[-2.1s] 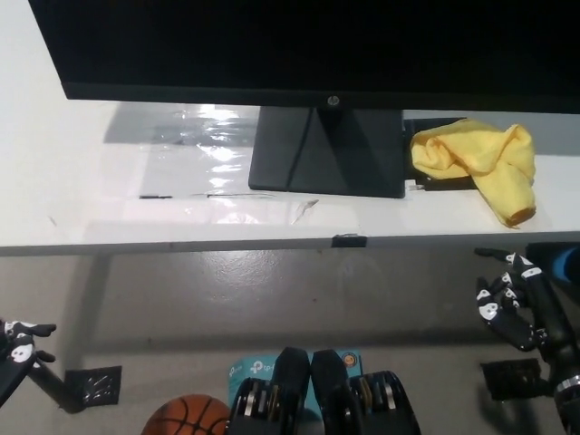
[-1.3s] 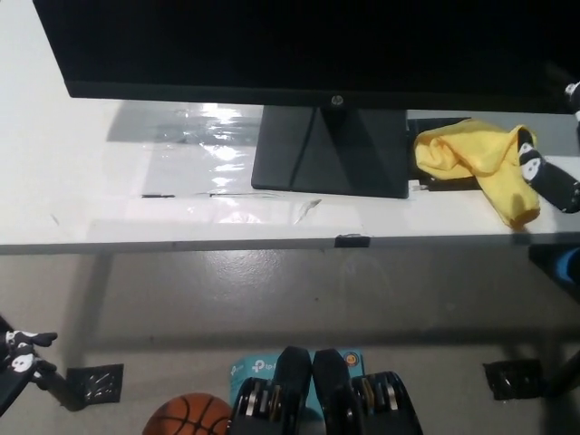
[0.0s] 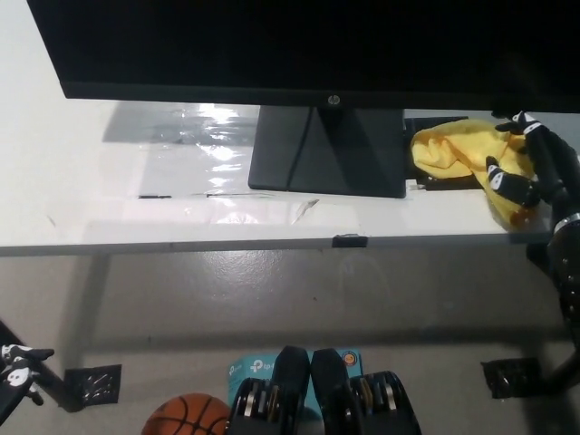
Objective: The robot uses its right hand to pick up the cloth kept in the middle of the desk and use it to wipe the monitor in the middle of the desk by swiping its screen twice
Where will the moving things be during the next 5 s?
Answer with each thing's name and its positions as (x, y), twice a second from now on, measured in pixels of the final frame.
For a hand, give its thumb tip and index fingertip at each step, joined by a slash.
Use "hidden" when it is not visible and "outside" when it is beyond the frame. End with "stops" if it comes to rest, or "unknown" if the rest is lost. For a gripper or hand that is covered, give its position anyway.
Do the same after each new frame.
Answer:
yellow cloth: (480, 163) (478, 163) (477, 161) (451, 156) (446, 156) (466, 116) (550, 21) (545, 27) (487, 38) (392, 35) (235, 37)
black computer monitor: (324, 65) (324, 65) (324, 65) (324, 65) (324, 65) (324, 65) (324, 65) (324, 65) (315, 64) (295, 59) (299, 56)
left robot hand: (27, 361)/(54, 353) (27, 362)/(53, 353) (24, 367)/(53, 360) (23, 372)/(53, 370) (21, 374)/(52, 371) (20, 379)/(49, 378) (16, 382)/(46, 380) (11, 383)/(38, 379) (10, 386)/(39, 381) (12, 390)/(42, 385) (17, 391)/(46, 388)
right robot hand: (490, 158)/(492, 113) (481, 185)/(490, 117) (488, 182)/(493, 121) (475, 152)/(477, 122) (476, 152)/(484, 124) (489, 138)/(509, 115) outside outside (523, 14)/(535, 0) (414, 4)/(429, 0) (266, 2)/(276, 0)

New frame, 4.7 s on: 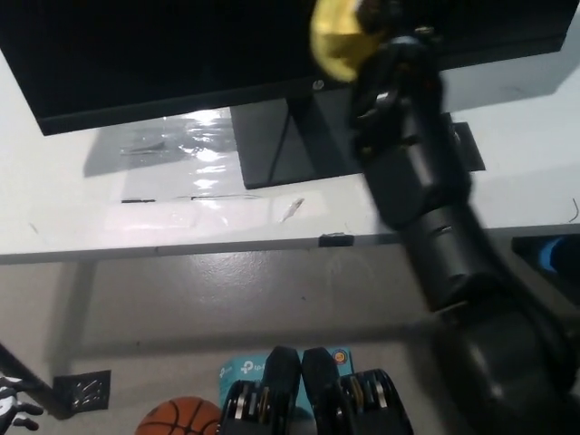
yellow cloth: (349, 32) (159, 41) (216, 29) (323, 34) (433, 37) (462, 45) (419, 56) (326, 50) (145, 50) (210, 41) (382, 86)
black computer monitor: (288, 56) (306, 56) (303, 56) (304, 56) (300, 56) (299, 56) (299, 56) (290, 56) (304, 56) (304, 56) (299, 56)
left robot hand: (14, 391)/(43, 386) (20, 391)/(49, 389) (19, 395)/(48, 391) (19, 397)/(49, 394) (17, 398)/(46, 396) (18, 402)/(47, 398) (22, 402)/(50, 397) (25, 398)/(50, 391) (28, 396)/(52, 392) (28, 396)/(52, 392) (24, 392)/(48, 388)
right robot hand: (370, 0)/(385, 0) (197, 4)/(204, 0) (266, 0)/(276, 0) (369, 0)/(380, 0) (481, 2)/(490, 0) (505, 3)/(514, 0) (437, 0)/(449, 0) (343, 0)/(355, 0) (165, 0)/(169, 0) (236, 0)/(245, 0) (407, 52)/(420, 14)

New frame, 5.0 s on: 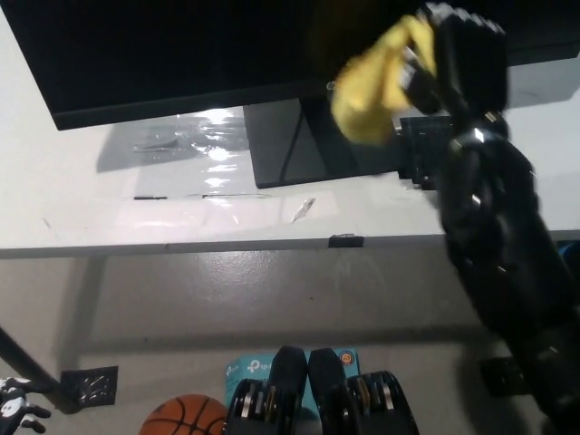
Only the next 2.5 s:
yellow cloth: (382, 86) (459, 158) (460, 165) (468, 166) (480, 167) (483, 168)
right robot hand: (407, 52)/(420, 14) (492, 141)/(504, 110) (481, 156)/(490, 121) (454, 162)/(484, 81) (490, 189)/(518, 112) (493, 311)/(487, 285)

